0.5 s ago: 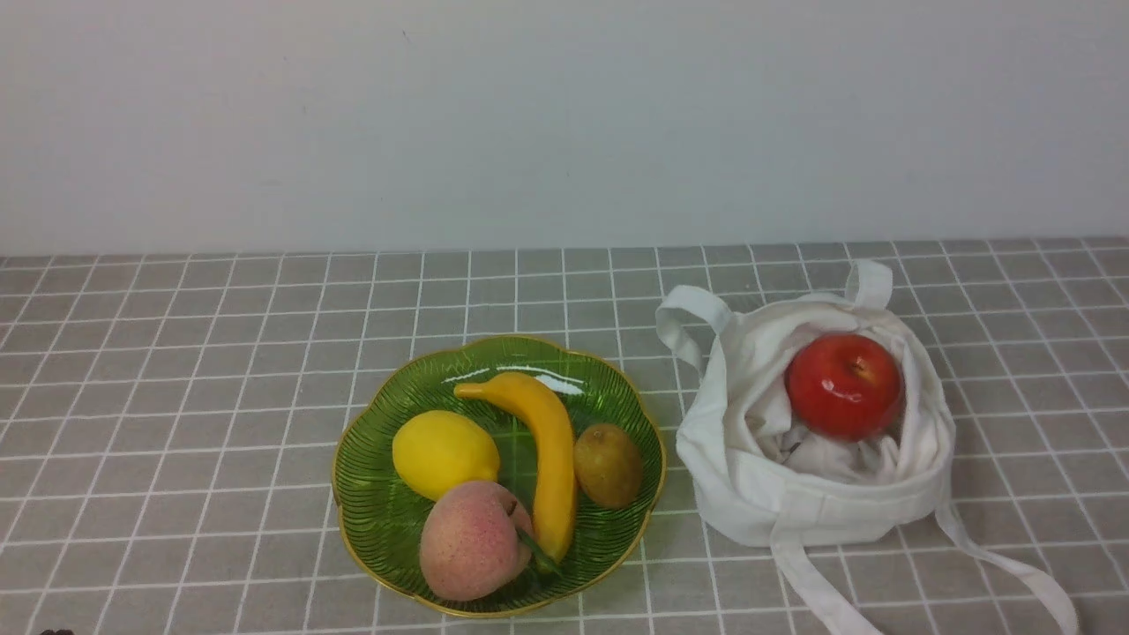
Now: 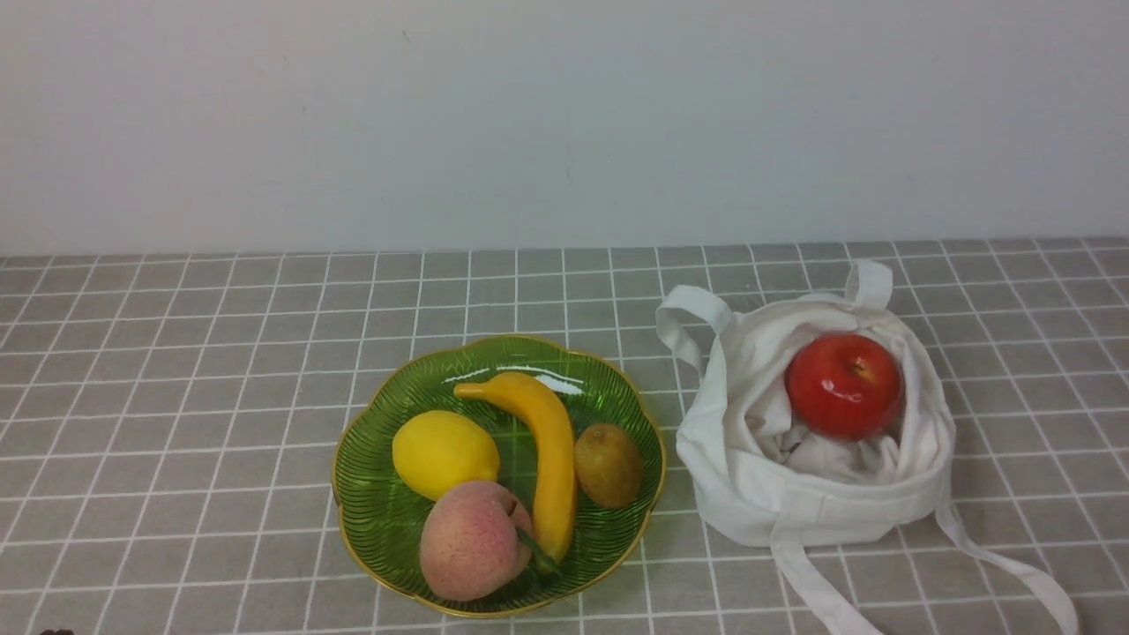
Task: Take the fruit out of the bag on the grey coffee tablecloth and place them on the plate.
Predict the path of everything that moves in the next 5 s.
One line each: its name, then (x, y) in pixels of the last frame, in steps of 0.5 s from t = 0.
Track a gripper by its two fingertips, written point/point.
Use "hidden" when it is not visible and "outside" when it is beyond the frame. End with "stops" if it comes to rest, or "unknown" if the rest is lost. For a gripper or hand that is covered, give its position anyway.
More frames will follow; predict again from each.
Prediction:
red apple: (843, 386) (843, 386) (843, 386) (843, 386) (843, 386) (843, 387) (843, 389) (840, 395) (851, 415) (830, 318) (623, 350)
robot's right gripper: outside outside outside outside (1126, 438)/(1126, 438) (930, 324)/(945, 318) (816, 364)/(896, 329) (807, 390)/(883, 353) (816, 405)/(881, 375) (837, 301)/(913, 273) (559, 354)/(620, 312)

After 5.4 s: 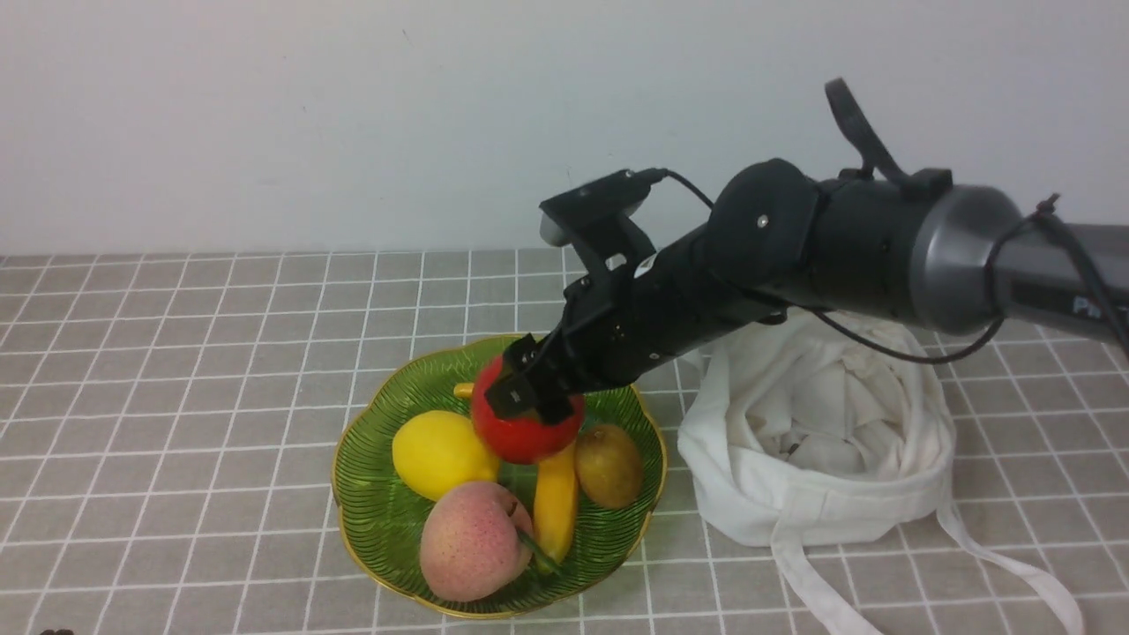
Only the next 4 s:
red apple: (527, 407) (489, 406) (450, 405) (427, 404) stops
yellow lemon: (444, 455) (428, 468) (412, 481) (402, 489) stops
robot's right gripper: (502, 399)/(559, 361) (484, 394)/(553, 354) (739, 44)/(775, 30) outside outside outside outside outside outside

